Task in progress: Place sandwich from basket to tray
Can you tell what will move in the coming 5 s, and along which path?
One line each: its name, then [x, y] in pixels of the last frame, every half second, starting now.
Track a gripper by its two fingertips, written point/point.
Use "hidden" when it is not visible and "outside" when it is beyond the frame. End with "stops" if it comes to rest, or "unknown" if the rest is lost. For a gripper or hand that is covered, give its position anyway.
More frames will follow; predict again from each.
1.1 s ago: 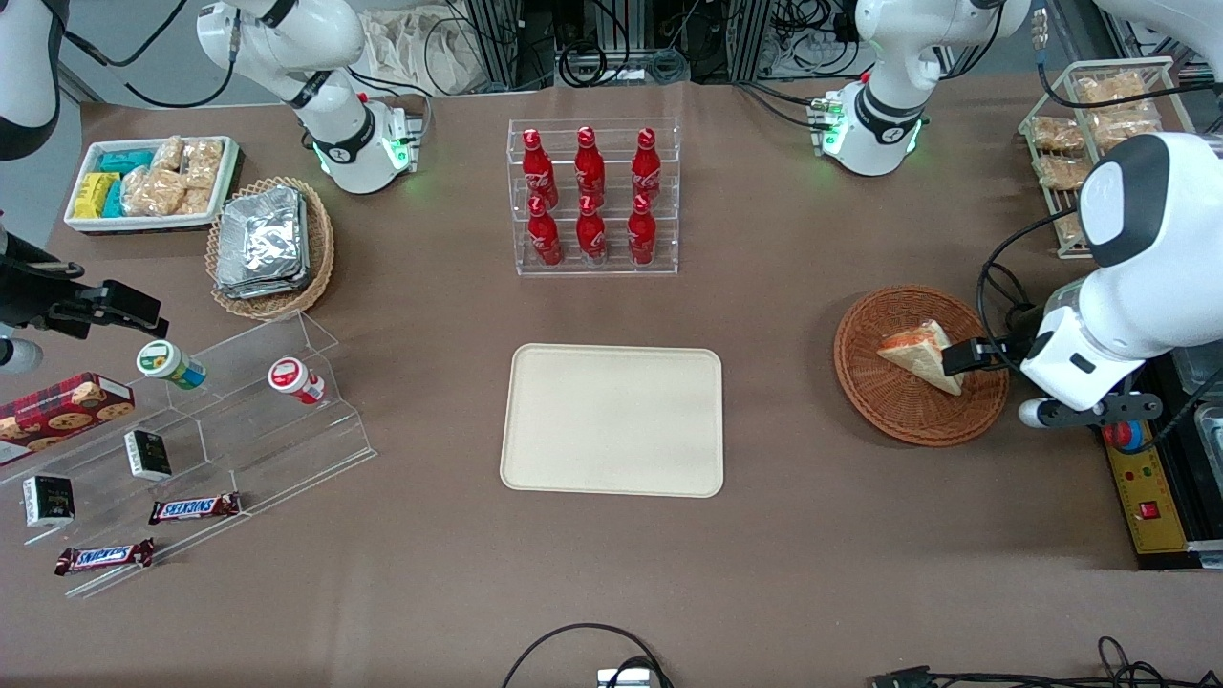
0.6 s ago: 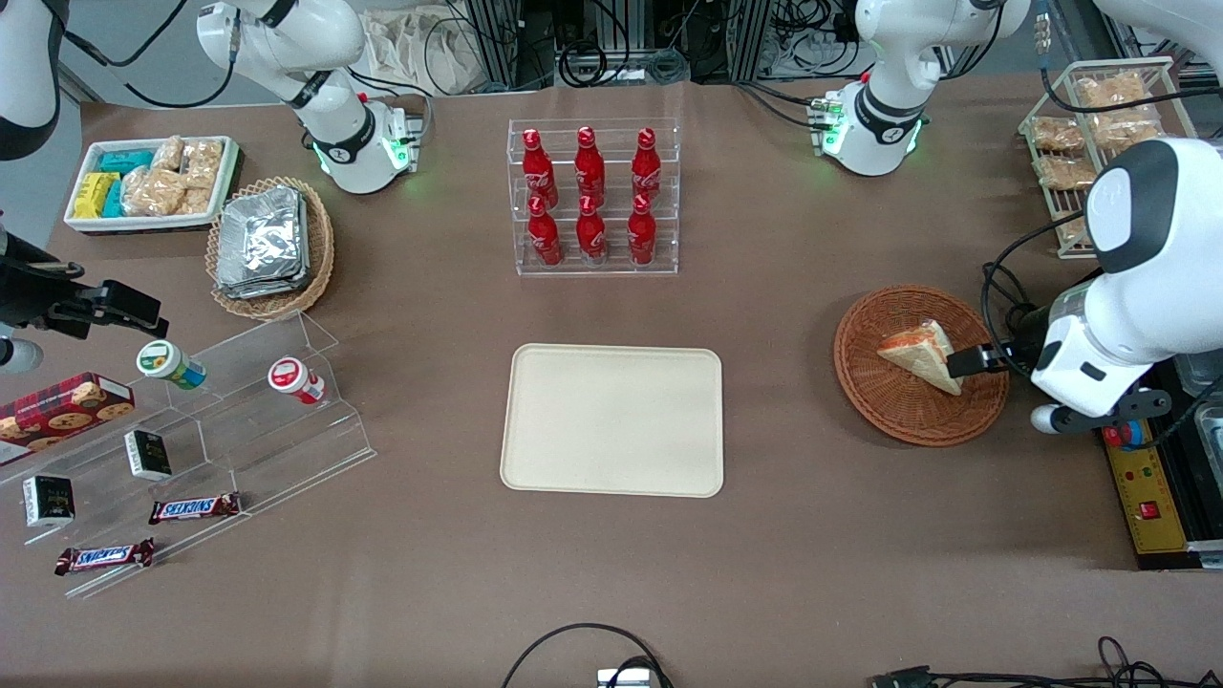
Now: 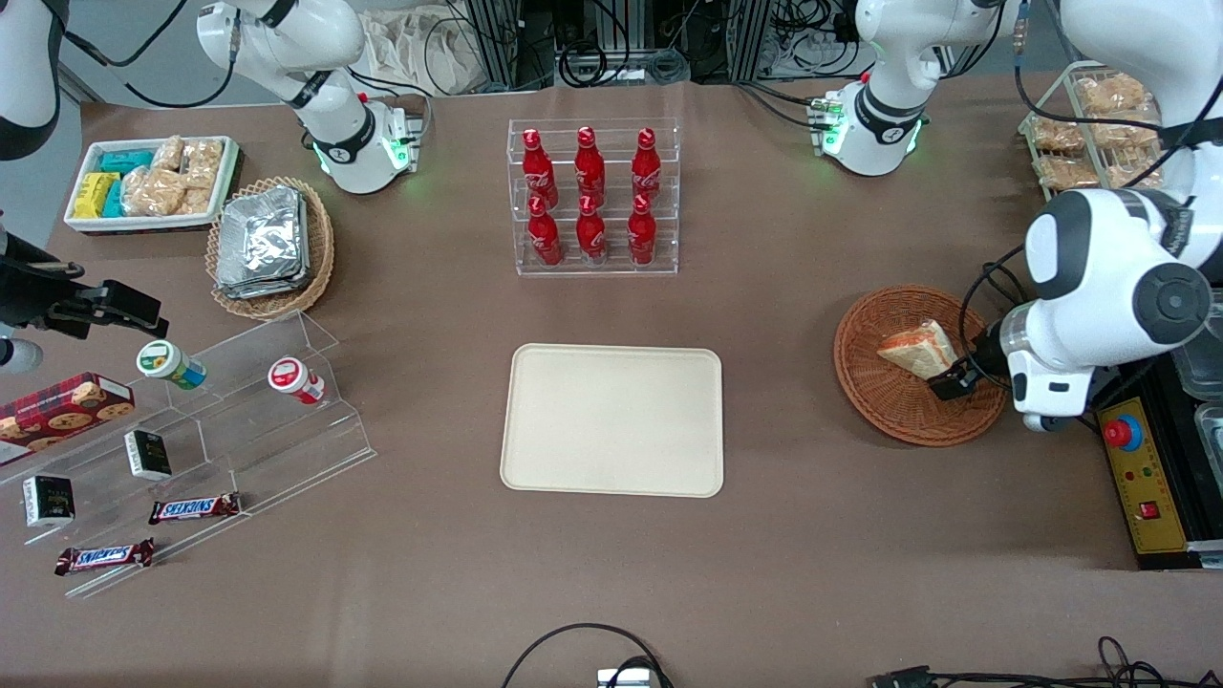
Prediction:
gripper: [936, 382]/[976, 344] [929, 363]/[961, 324] [932, 365]/[957, 325] [918, 371]/[938, 329] [919, 363]/[930, 339] [928, 360]/[936, 343] [950, 364]/[957, 354] [823, 373]/[835, 367] [722, 378]/[734, 375] [708, 374]/[719, 372] [700, 397]/[712, 396]

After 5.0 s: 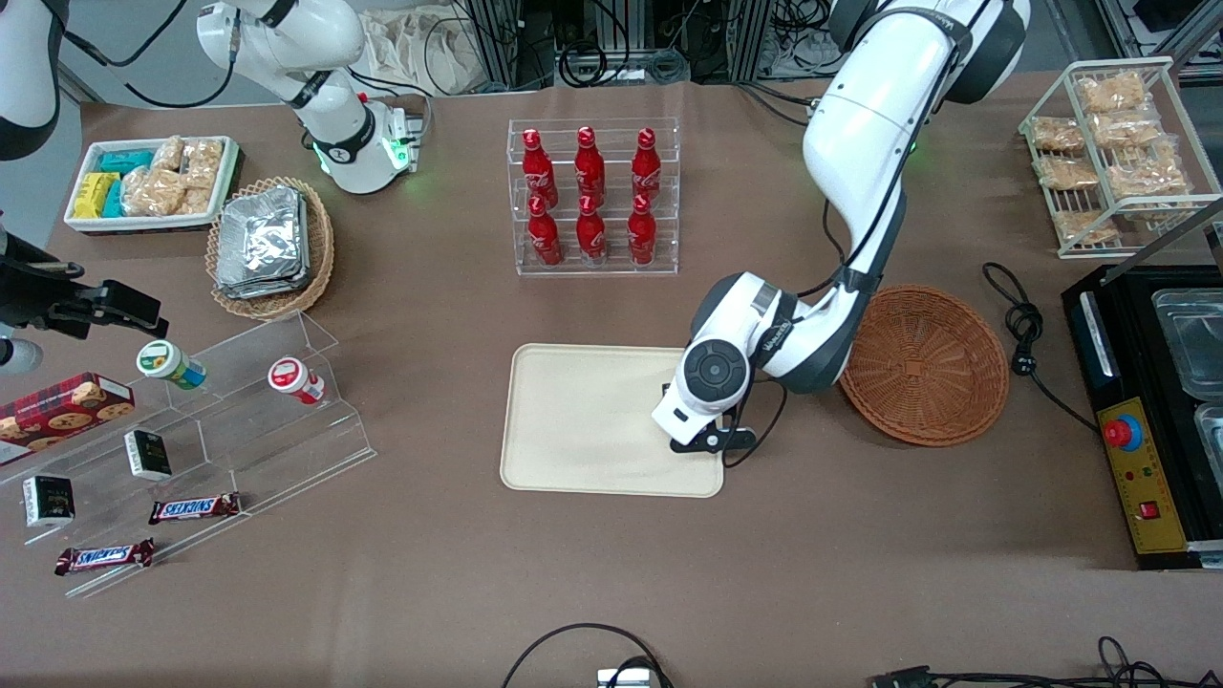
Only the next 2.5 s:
gripper: [701, 396]/[712, 395] [683, 400]/[725, 396] [694, 413]/[748, 406] [756, 391]/[813, 378] [818, 326]/[876, 318] [950, 314]/[1016, 308]

